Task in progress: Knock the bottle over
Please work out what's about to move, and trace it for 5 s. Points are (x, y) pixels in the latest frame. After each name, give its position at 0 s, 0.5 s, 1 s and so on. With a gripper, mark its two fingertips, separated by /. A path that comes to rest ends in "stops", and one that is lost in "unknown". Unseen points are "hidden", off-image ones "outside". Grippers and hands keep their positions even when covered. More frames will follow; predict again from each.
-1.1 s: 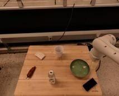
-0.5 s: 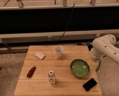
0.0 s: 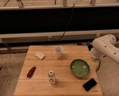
robot's right gripper: (92, 70)/(88, 56) (92, 70)/(88, 56) (87, 71)/(83, 57) (85, 73)/(80, 59) (82, 75)/(76, 61) (78, 77)/(72, 64) (75, 77)/(69, 66) (72, 80)/(65, 67) (67, 81)/(59, 68) (64, 82)/(55, 70) (58, 81)/(49, 70)

